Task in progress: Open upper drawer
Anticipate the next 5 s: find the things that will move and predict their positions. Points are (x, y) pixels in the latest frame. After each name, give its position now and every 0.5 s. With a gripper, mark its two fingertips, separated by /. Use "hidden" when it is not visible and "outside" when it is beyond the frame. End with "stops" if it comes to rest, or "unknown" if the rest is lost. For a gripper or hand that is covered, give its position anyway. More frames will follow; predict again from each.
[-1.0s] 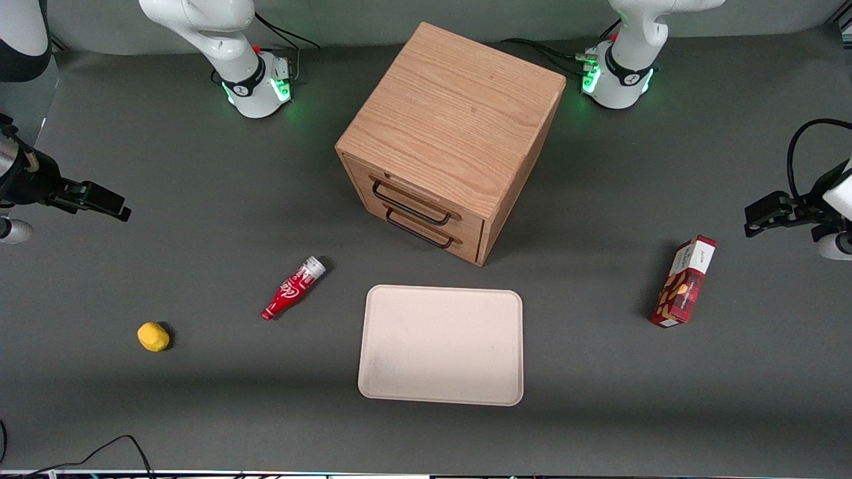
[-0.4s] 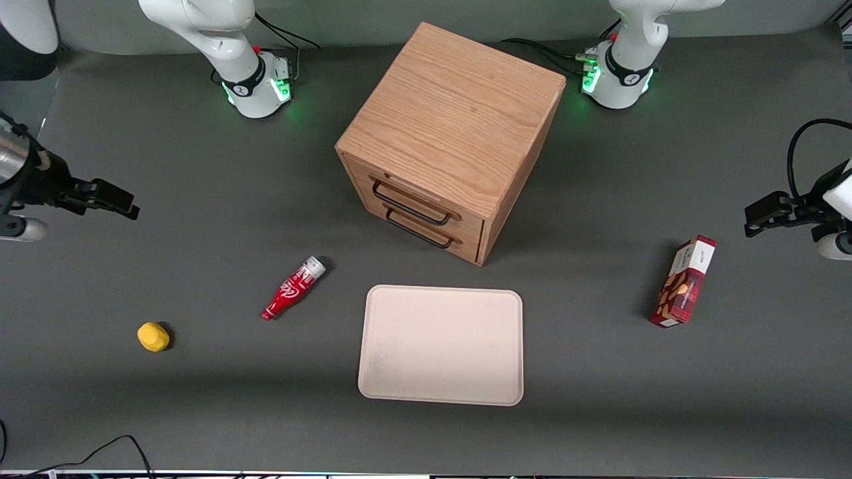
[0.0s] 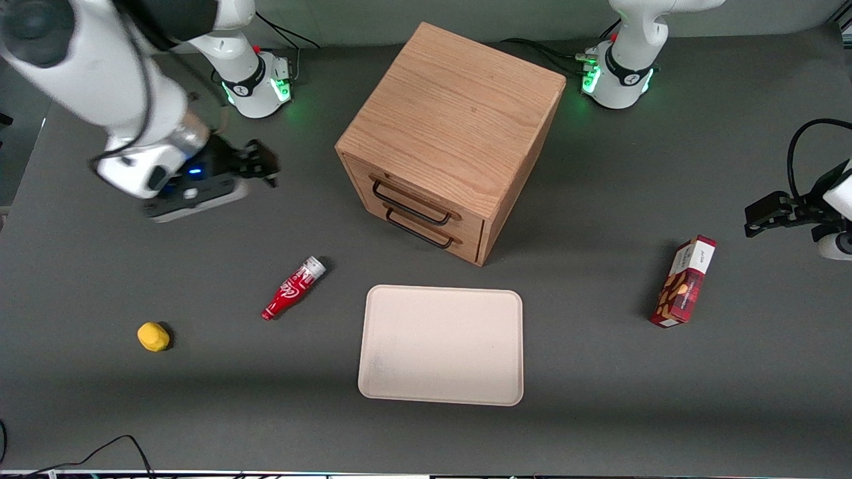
wooden upper drawer with black handle: (449, 138) (449, 138) (449, 138) (449, 138) (449, 138) (439, 154) (428, 174) (413, 199) (396, 227) (388, 241) (387, 243)
gripper: (222, 199)/(271, 184) (320, 197)/(362, 168) (345, 216)/(379, 181) (371, 228)/(397, 192) (379, 235)/(402, 198) (386, 246)/(408, 210) (365, 270)/(389, 234) (329, 305)/(354, 267) (296, 334)/(324, 295) (282, 346)/(310, 306) (248, 360)/(285, 321)

